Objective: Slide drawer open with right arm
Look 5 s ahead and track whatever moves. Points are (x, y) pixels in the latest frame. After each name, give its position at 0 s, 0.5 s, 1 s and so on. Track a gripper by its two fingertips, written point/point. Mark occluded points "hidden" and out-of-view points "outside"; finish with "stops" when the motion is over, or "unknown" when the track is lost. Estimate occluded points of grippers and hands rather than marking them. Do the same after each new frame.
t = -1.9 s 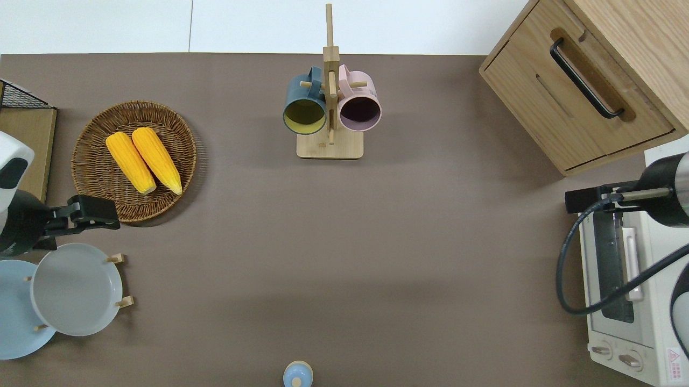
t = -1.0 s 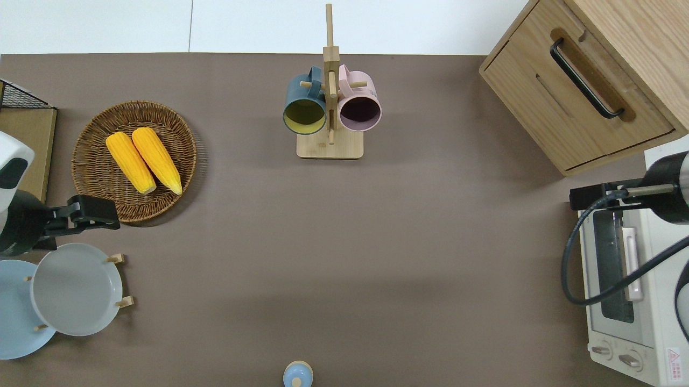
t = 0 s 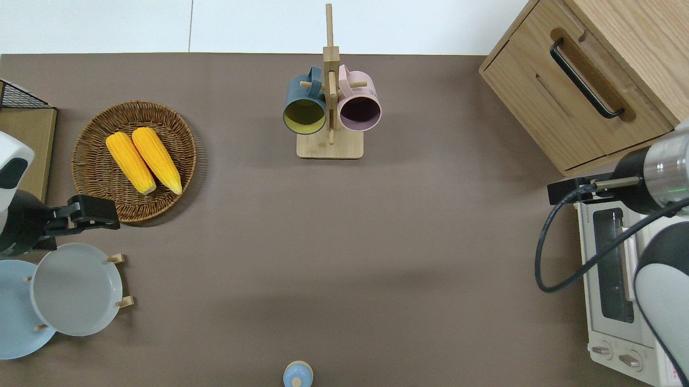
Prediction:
robot's right gripper: (615, 190)/(555, 196) (606, 183)/(548, 189) (602, 182)/(545, 188) (591, 177)/(535, 183) (580, 174)/(527, 180) (575, 169)/(523, 175) (580, 162)/(528, 170) (575, 164)/(520, 180) (600, 154)/(542, 179) (565, 144)/(522, 172) (557, 121)/(526, 151)

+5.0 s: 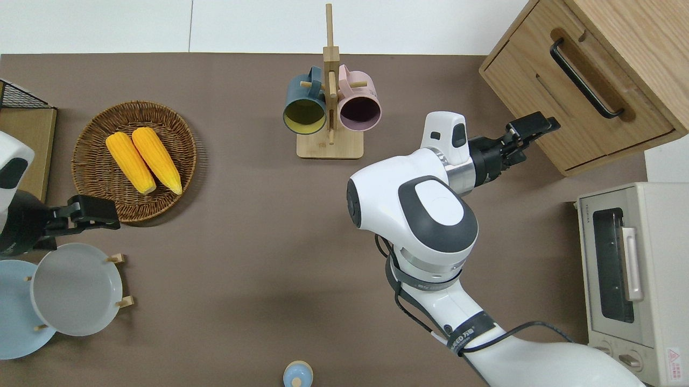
wooden drawer with black handle: (609, 67) (609, 67) (608, 67) (606, 69) (604, 70) (593, 78) (572, 93) (554, 106) (541, 116) (537, 119) (536, 120)
small green packet: hidden hidden hidden hidden (618, 75) (603, 86) (571, 108) (545, 128) (525, 146) (518, 151) (516, 151)
robot's right gripper: (557, 121)/(526, 151) (580, 88)/(549, 119) (610, 66)/(576, 95) (616, 62)/(586, 86) (595, 75)/(588, 80) (575, 91)/(568, 95) (538, 118)/(532, 122) (509, 140)/(504, 144) (487, 160)/(482, 163) (482, 166)/(476, 170) (494, 165)/(471, 178)

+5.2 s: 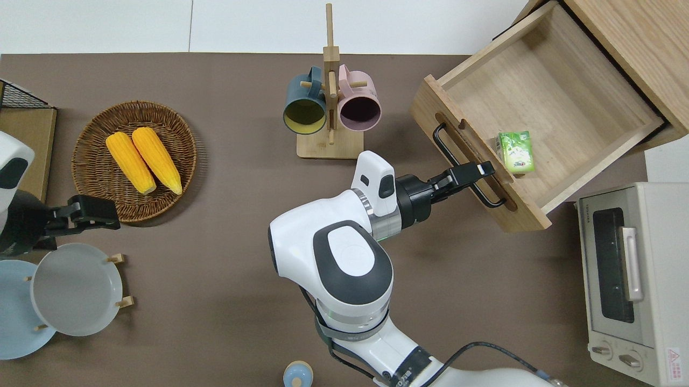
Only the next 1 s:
robot's right gripper: (494, 164)/(464, 181) (472, 183)/(443, 201) (476, 195)/(432, 211)

